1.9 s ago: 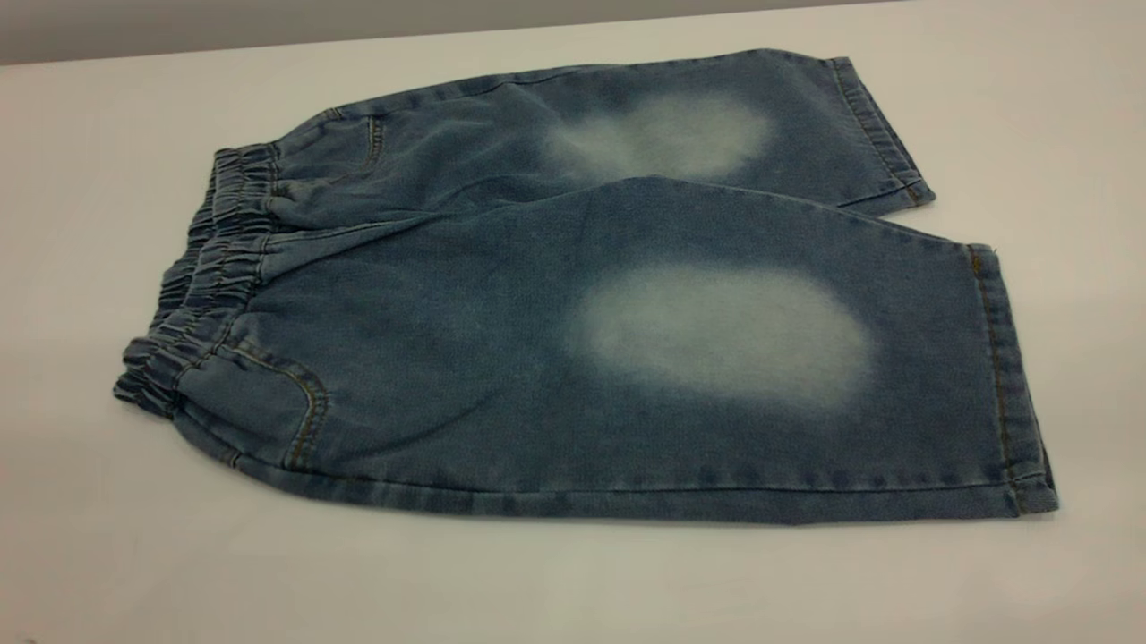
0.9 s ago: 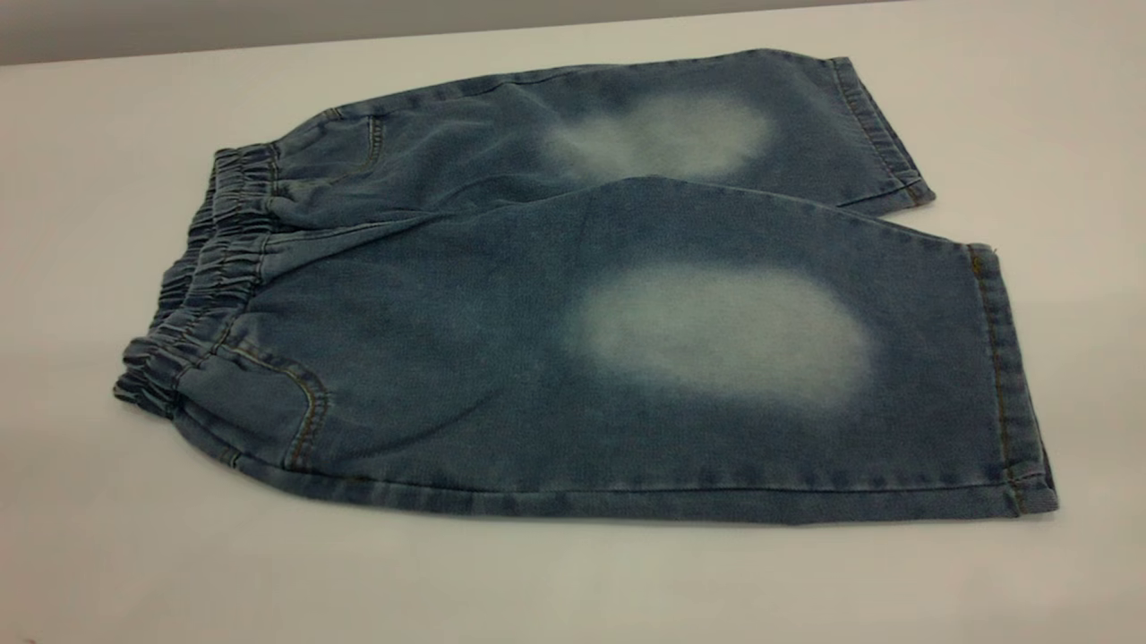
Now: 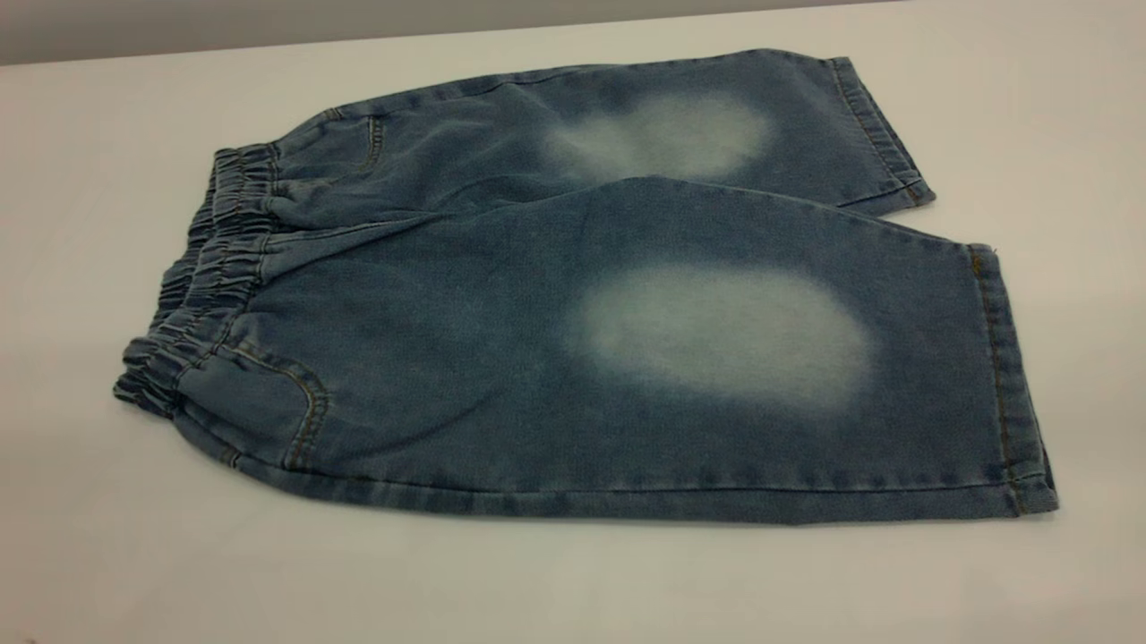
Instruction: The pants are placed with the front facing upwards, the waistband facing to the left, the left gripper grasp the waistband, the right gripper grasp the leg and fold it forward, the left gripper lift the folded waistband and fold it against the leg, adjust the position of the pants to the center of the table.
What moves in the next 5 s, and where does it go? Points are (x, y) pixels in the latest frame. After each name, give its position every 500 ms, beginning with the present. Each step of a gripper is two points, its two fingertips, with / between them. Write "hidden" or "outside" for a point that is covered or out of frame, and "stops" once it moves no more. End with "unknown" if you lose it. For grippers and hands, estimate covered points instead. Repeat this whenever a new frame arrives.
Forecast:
left gripper: outside outside outside outside outside outside (109, 344)/(43, 403) (176, 342)/(121, 409) (186, 339)/(138, 397) (186, 353)/(160, 384) (200, 312)/(181, 336)

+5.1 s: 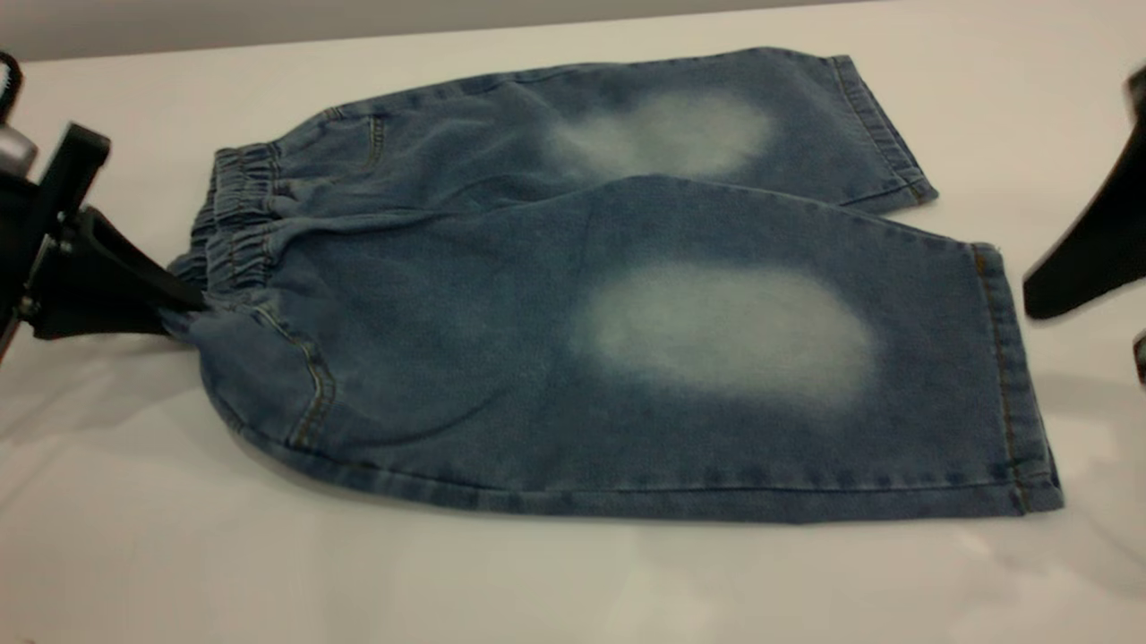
blue denim pants: (616, 299) (618, 295) (618, 295) (618, 295) (617, 295) (614, 291) (606, 283) (599, 283) (589, 347) (582, 228) (505, 177)
left gripper: (204, 299)/(186, 322) (189, 243)/(169, 266) (203, 241)/(181, 264) (204, 240)/(183, 263) (204, 240)/(183, 263) (197, 232)/(175, 256) (172, 206)/(149, 233) (145, 191)/(120, 222) (104, 261)/(72, 299) (121, 126)/(89, 160) (93, 59)/(72, 92)
right gripper: (1031, 301)/(1139, 365) (1006, 488)/(1116, 534) (967, 504)/(1066, 552) (972, 481)/(1066, 535) (960, 473)/(1046, 525) (951, 415)/(1026, 462) (979, 358)/(1031, 393) (1017, 304)/(1047, 330) (1134, 272)/(1144, 304) (1116, 25)/(1135, 52) outside

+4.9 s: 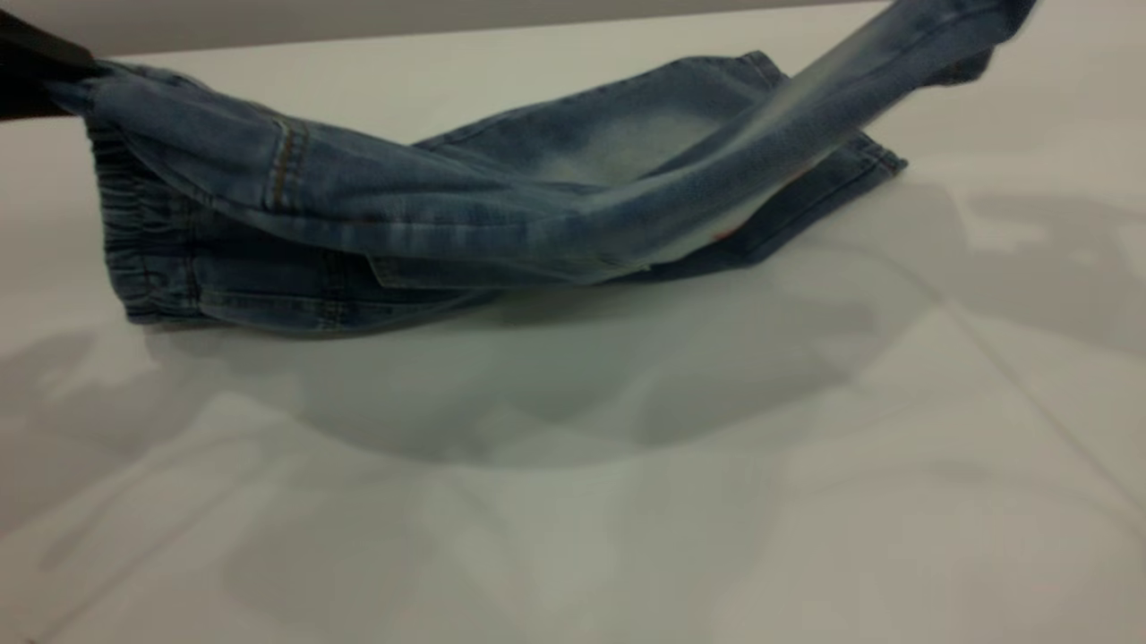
blue denim pants: (519, 184) (463, 158) (447, 151) (445, 142) (471, 163) (483, 162) (484, 151) (489, 143) (509, 141) (531, 150) (546, 149)
left gripper: (100, 66)/(79, 100) (76, 45)/(55, 77) (86, 83)/(68, 113) (84, 71)/(68, 100) (71, 62)/(48, 125) (58, 67)/(29, 144) (52, 63)/(20, 138) (58, 48)/(30, 125) (67, 43)/(36, 119) stops

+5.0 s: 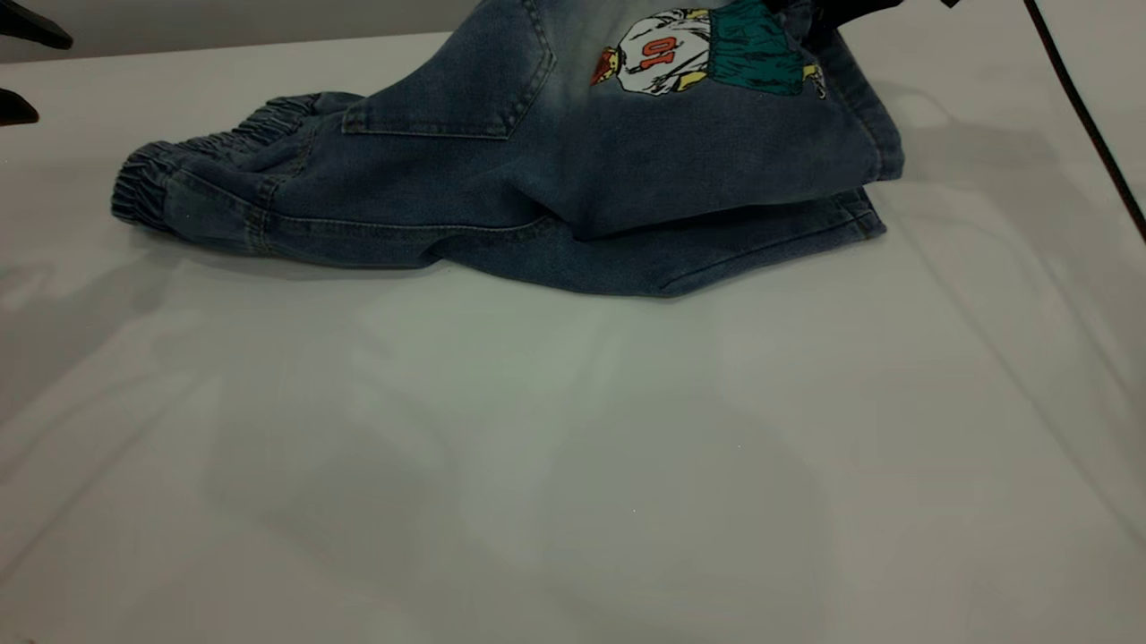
left gripper: (70, 43)/(36, 116) (76, 41)/(42, 113) (79, 48)/(39, 116) outside outside outside (179, 75)/(156, 174) (183, 104)/(136, 194) (201, 125)/(151, 210) (237, 149)/(188, 229) (220, 156)/(195, 200)
right gripper: (784, 21)/(808, 36) (777, 27)/(836, 66) outside outside outside outside outside outside outside outside outside

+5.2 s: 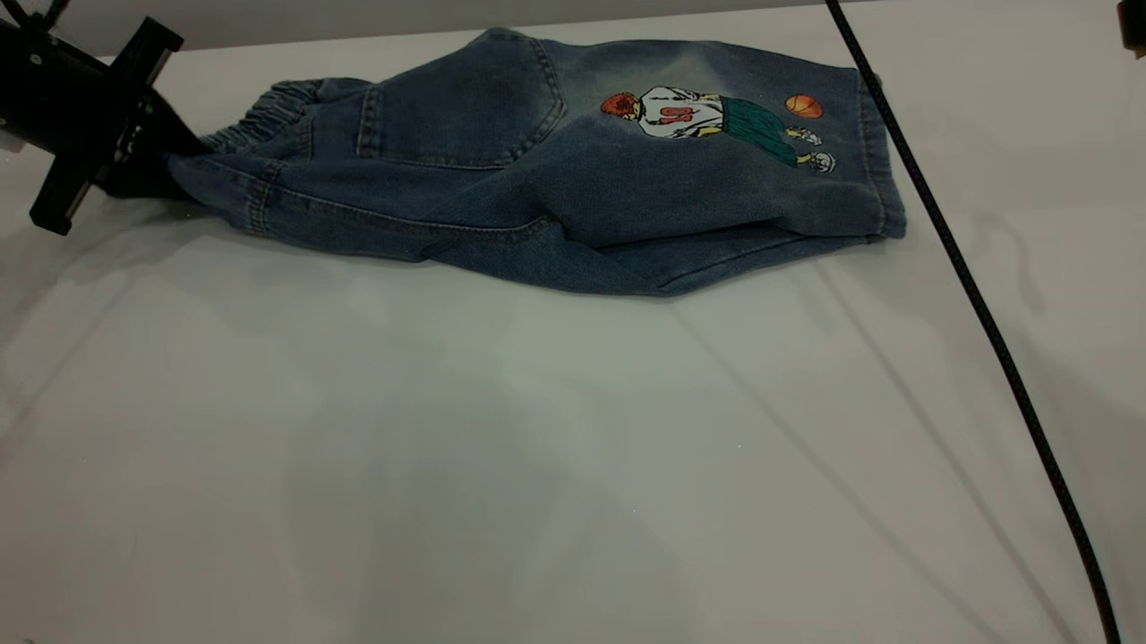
blue denim pants: (557, 165) (549, 151) (502, 147) (480, 157) (484, 161) (498, 166) (516, 193) (535, 219) (540, 234) (544, 248) (564, 243)
left gripper: (208, 156)/(193, 184) (190, 21)/(167, 50) outside outside outside outside outside outside outside (722, 181)/(698, 186) outside
right gripper: outside (437, 35)/(517, 80) (349, 131)/(432, 171) (328, 131)/(413, 174) (425, 155)/(503, 184) (528, 220)/(600, 224) outside outside outside outside outside

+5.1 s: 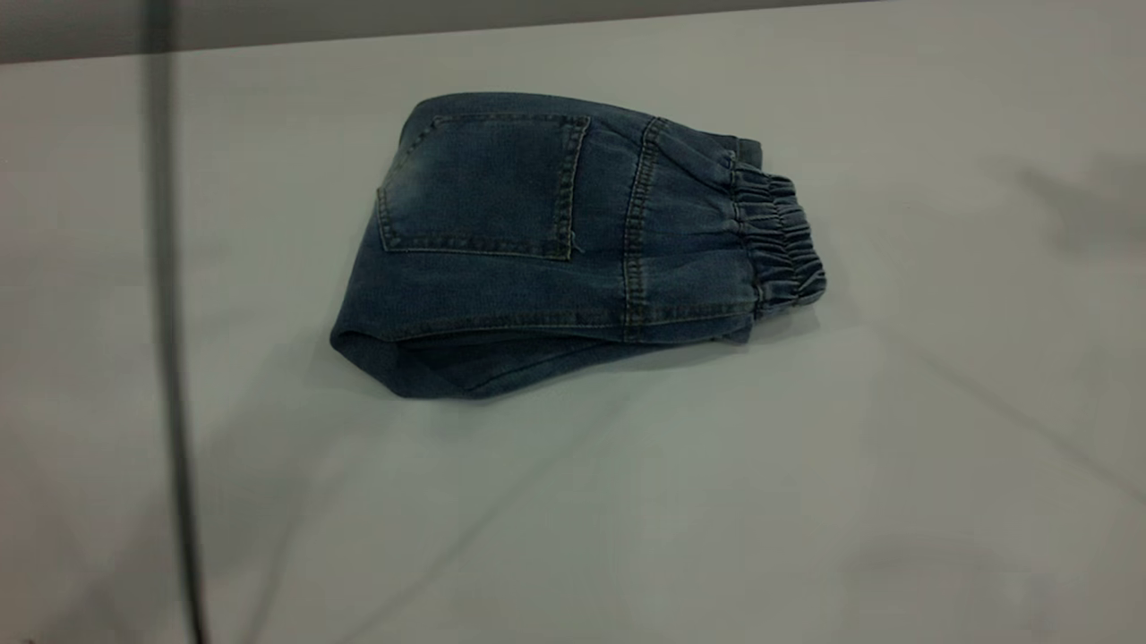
blue denim pants: (569, 241) (569, 241) (569, 241) (569, 241) (576, 246) (587, 263) (596, 283) stops
right gripper: outside outside (589, 80)/(663, 82) (553, 147)/(625, 146) (551, 232)/(623, 225) (562, 233)/(637, 223) (556, 145)/(638, 134) outside outside outside outside

